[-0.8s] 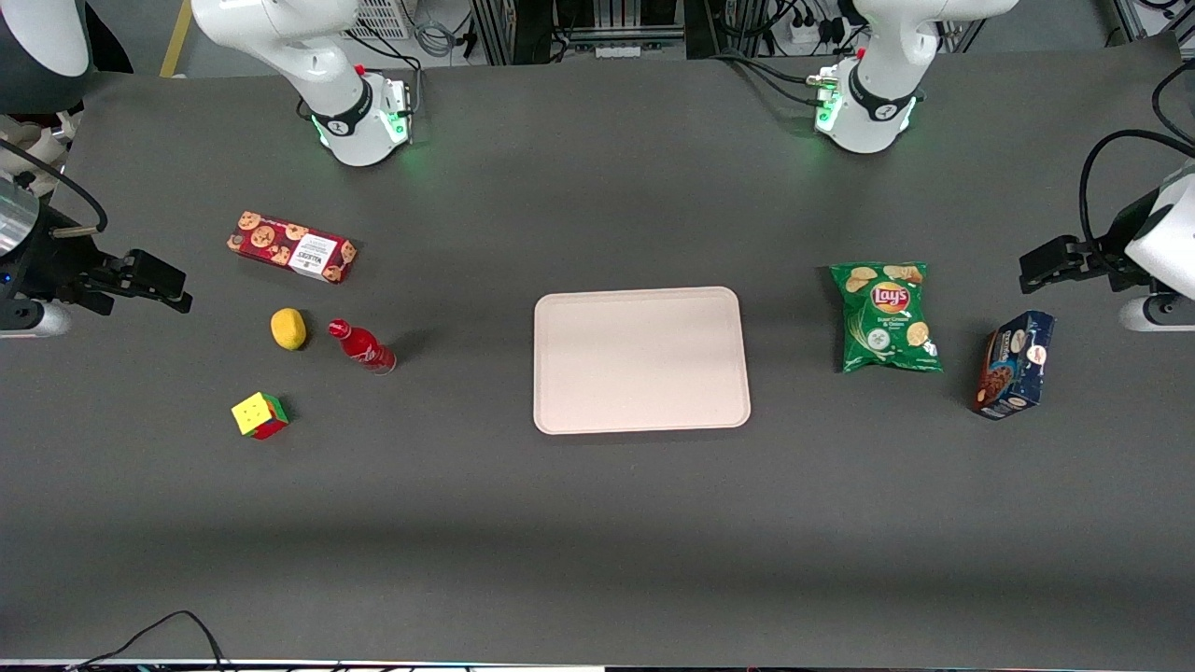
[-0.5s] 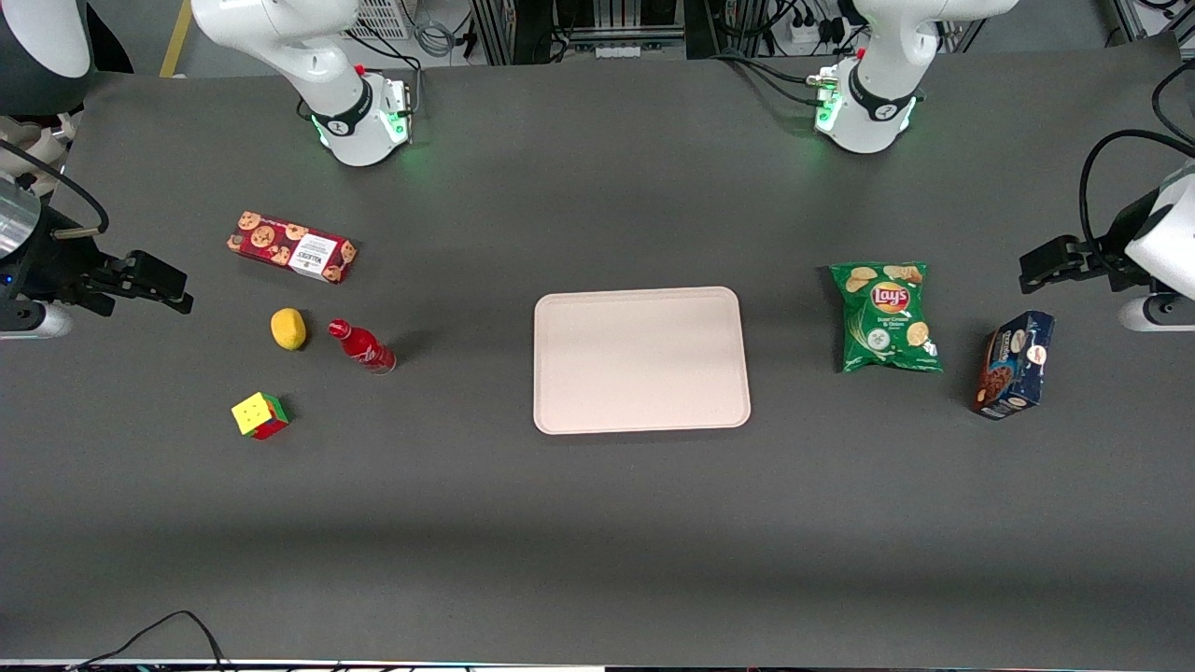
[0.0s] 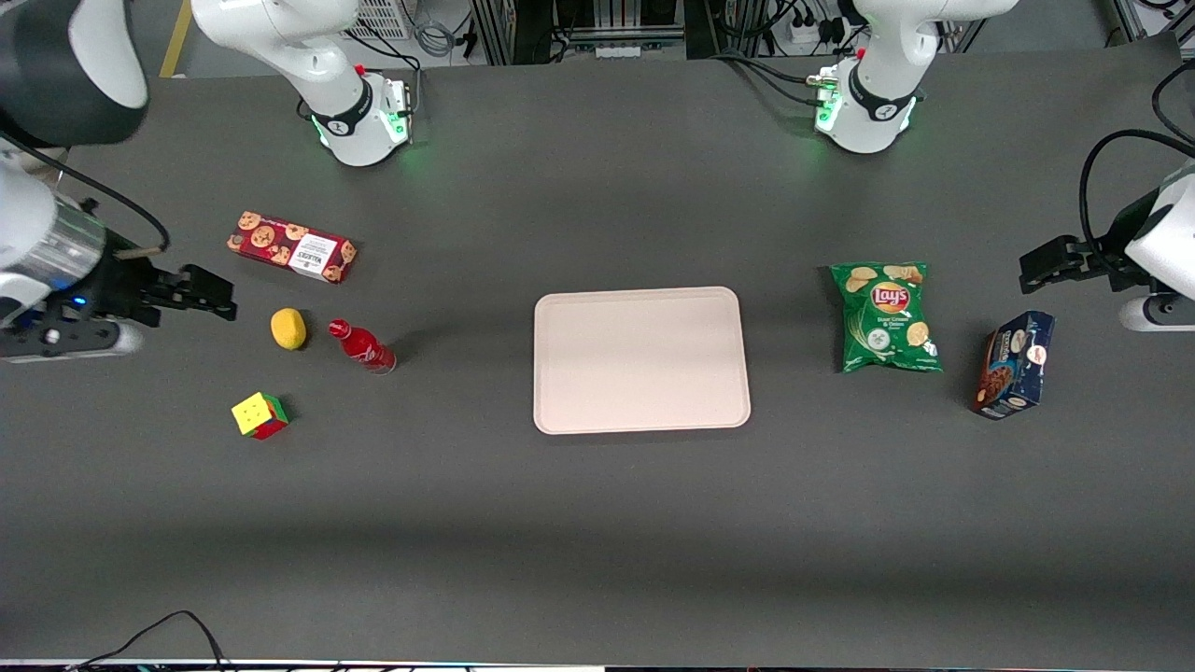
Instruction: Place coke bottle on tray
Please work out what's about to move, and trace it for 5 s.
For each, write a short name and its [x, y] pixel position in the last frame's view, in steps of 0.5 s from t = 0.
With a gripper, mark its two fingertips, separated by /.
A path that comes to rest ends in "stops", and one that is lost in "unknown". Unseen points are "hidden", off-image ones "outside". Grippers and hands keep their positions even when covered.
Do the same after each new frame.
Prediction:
red coke bottle: [364, 347] [364, 347] [364, 347] [364, 347] [364, 347] [365, 348] [361, 341] [350, 302] [409, 285] [516, 302] [557, 337]
gripper: [161, 320]/[231, 314] [254, 335]/[314, 327] [296, 331]/[351, 323] [310, 332]/[363, 323] [318, 333]/[368, 324] [338, 334]/[355, 331] [334, 332]/[352, 329] [301, 276]/[322, 271] [393, 234]/[416, 230] [503, 267]/[525, 266] [546, 322]/[566, 321]

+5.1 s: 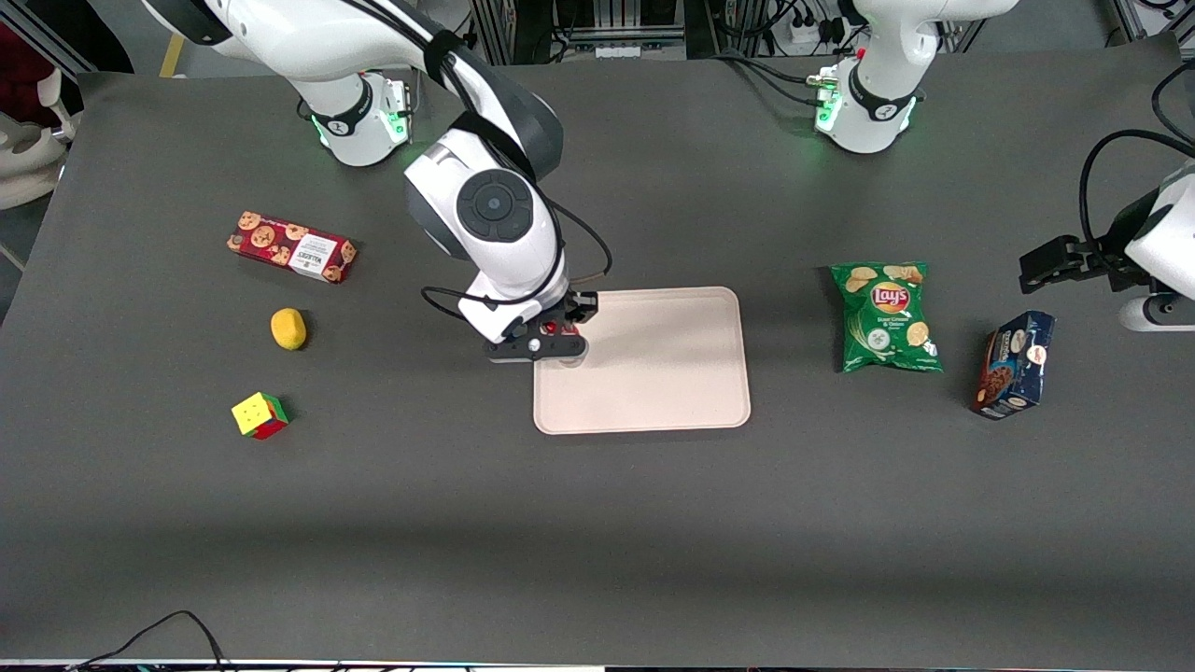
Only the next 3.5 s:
gripper: [550, 326]/[570, 326] [552, 332]/[572, 331] [547, 339]/[566, 338] [547, 342]/[569, 341] [530, 343]/[585, 343] [428, 330]/[492, 336] [230, 311]/[297, 313] [174, 297]/[239, 296]

